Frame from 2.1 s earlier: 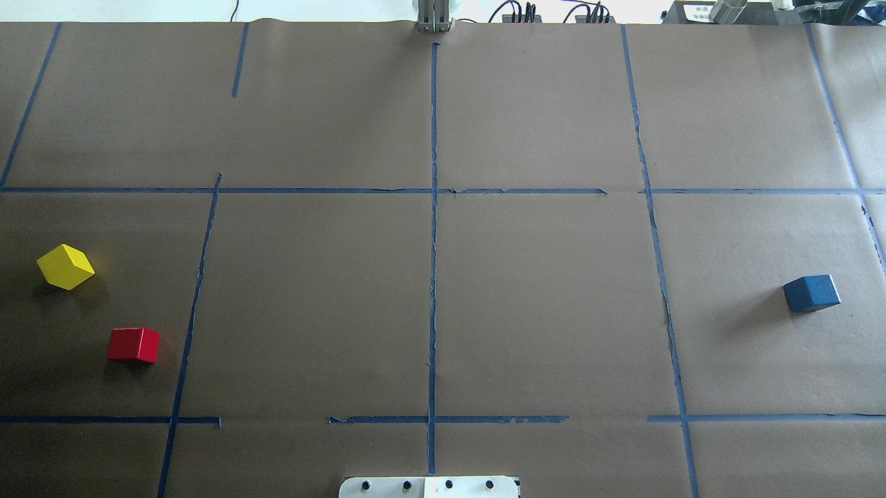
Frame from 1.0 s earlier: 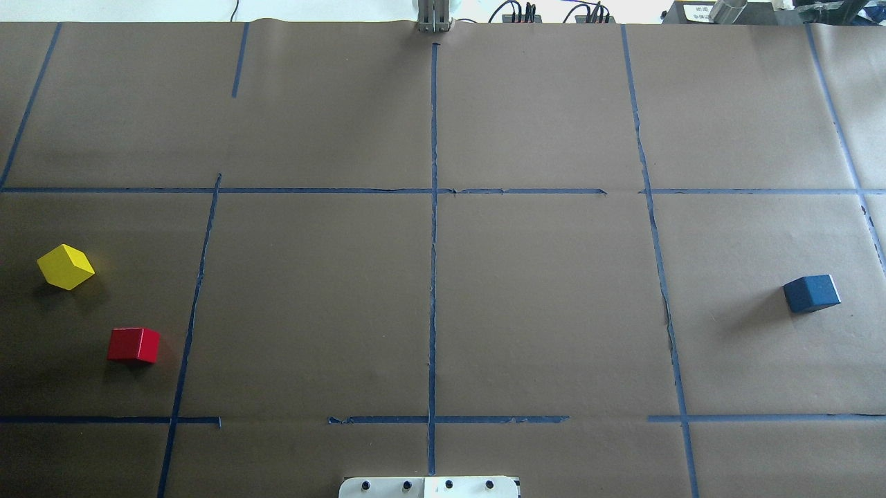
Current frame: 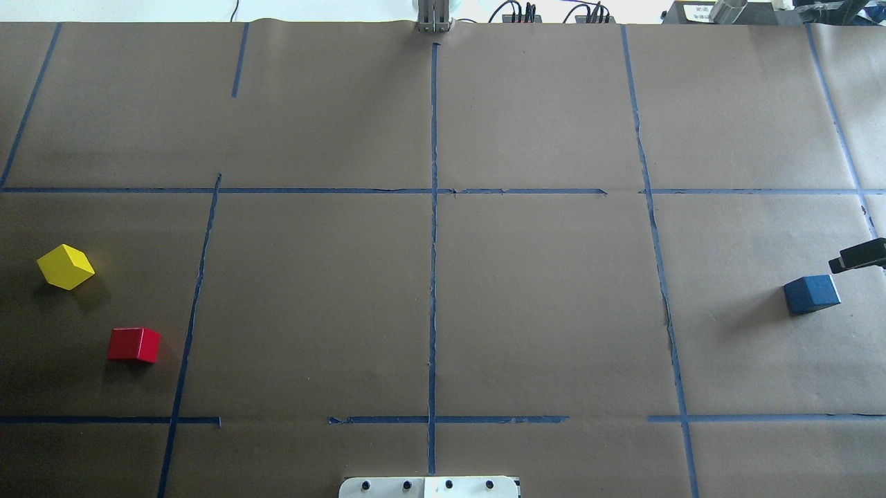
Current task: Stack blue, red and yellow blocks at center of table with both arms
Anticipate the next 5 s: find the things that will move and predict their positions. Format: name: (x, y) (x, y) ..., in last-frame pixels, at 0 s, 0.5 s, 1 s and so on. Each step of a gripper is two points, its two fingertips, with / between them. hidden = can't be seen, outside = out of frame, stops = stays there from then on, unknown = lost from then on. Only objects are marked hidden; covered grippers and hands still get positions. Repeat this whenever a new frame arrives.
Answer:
blue block: (811, 293) (811, 293) (810, 292) (810, 292) (697, 267) (573, 240) (506, 244) (448, 252) (436, 257) stops
robot's right gripper: (833, 269)/(880, 265) (805, 283)/(852, 278) (792, 290)/(837, 284) (791, 288)/(817, 284) (713, 250)/(740, 248) (557, 232)/(587, 232) (454, 231)/(484, 235) (427, 241)/(456, 246) (422, 250)/(451, 254) (420, 256)/(449, 258) (422, 258)/(451, 260)

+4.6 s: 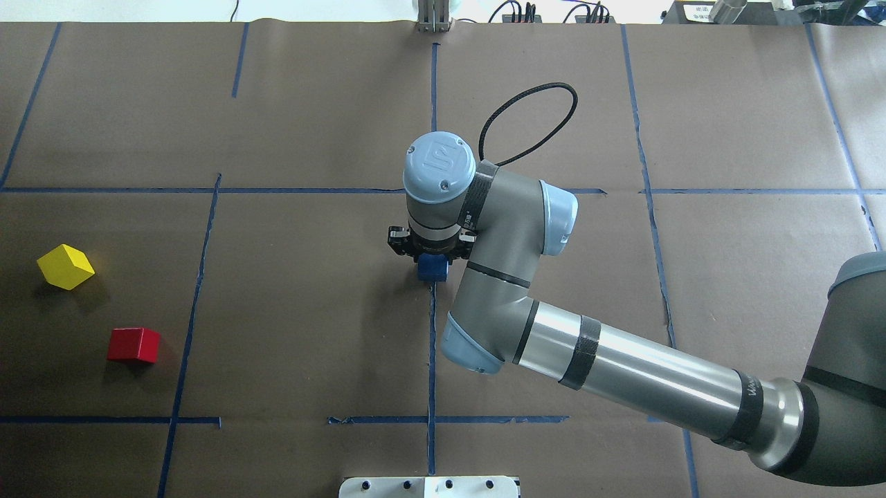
robot's left gripper: outside outside outside outside (9, 261)/(60, 269) (97, 311)/(153, 312) (112, 337)/(169, 337) (88, 350)/(145, 352) (103, 348)/(158, 349) stops
robot's right gripper: (420, 257)/(449, 259) (420, 257)/(453, 259) (407, 248)/(457, 251) (447, 219)/(501, 225) (521, 214)/(577, 223) (544, 217)/(601, 227) stops

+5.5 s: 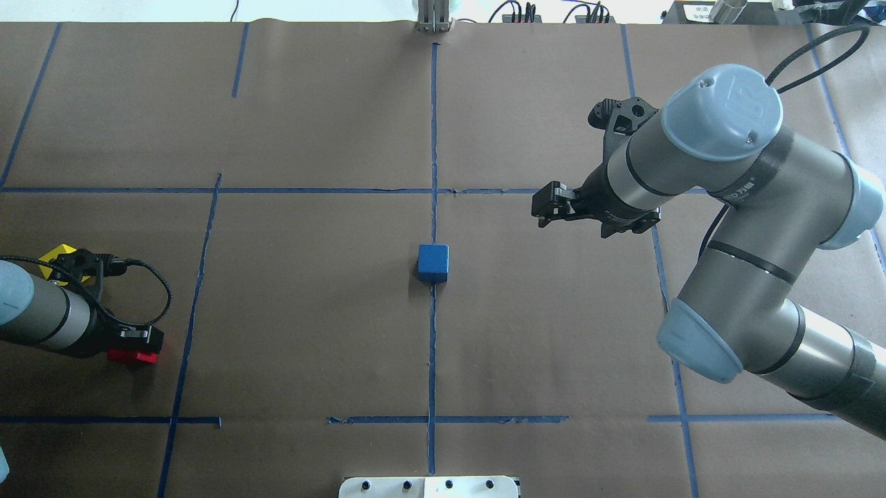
red block: (134, 346) (144, 342) (273, 304) (384, 273) (425, 259) (433, 251) stops
robot's left gripper: (114, 347)/(159, 347) (135, 342)/(167, 342) (262, 299)/(295, 300) (381, 272)/(413, 274) (420, 257)/(452, 258) (422, 253)/(453, 254) (419, 254)/(450, 256) (418, 255)/(449, 256) (418, 255)/(449, 256) (410, 252)/(459, 254) (402, 241)/(458, 244)
robot's right gripper: (543, 222)/(600, 231) (543, 220)/(600, 230) (552, 212)/(609, 222) (589, 206)/(646, 216) (619, 208)/(676, 217) stops

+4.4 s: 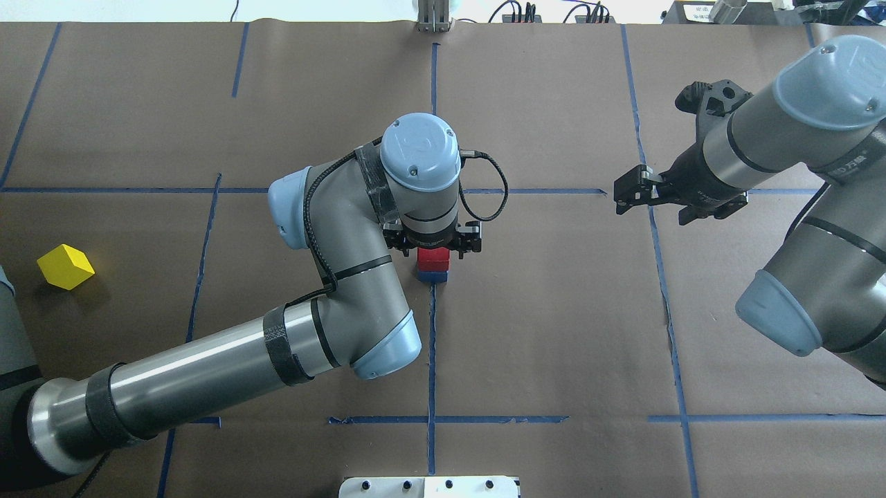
robot's left gripper: (411, 252)/(458, 255) (406, 244)/(461, 246) (324, 209)/(381, 216) (177, 180)/(223, 207) (45, 185)/(75, 223) (19, 206)/(51, 239) (34, 238)/(67, 266) (49, 247)/(80, 277) (54, 253)/(83, 285) (52, 258)/(80, 289) (66, 261)/(86, 284)

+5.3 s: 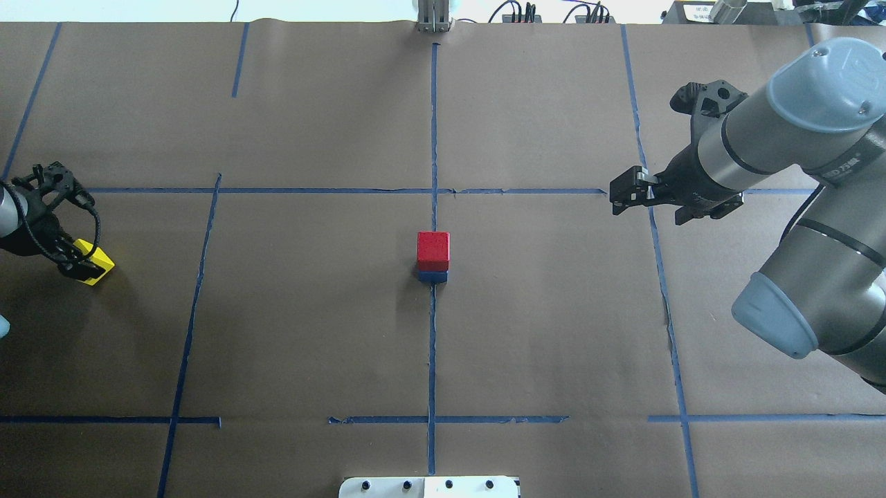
yellow block: (89, 263) (168, 242) (290, 252) (388, 262) (413, 253) (432, 242) stops
robot's left gripper: (83, 254)/(99, 273) (156, 230)/(178, 244) (291, 256)/(320, 261) (375, 262)/(409, 262) (418, 249)/(452, 249) (419, 242)/(452, 242) (417, 242)/(451, 242) (417, 241)/(450, 241) (417, 240)/(450, 240) (416, 239)/(451, 240) (411, 235)/(458, 237)
robot's right gripper: (616, 210)/(673, 219) (618, 209)/(675, 218) (635, 202)/(693, 211) (656, 201)/(714, 208) stops

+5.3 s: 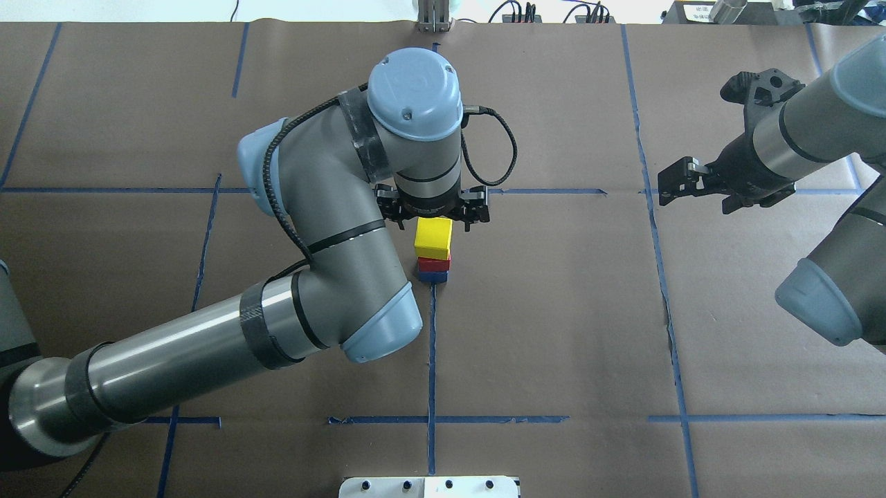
robot's left gripper: (404, 224)/(461, 226) (328, 203)/(389, 208) (159, 187)/(216, 205) outside outside outside outside outside outside outside outside
robot's right gripper: (663, 200)/(721, 208) (703, 190)/(762, 197) (816, 194)/(874, 194) outside outside outside outside outside outside outside outside

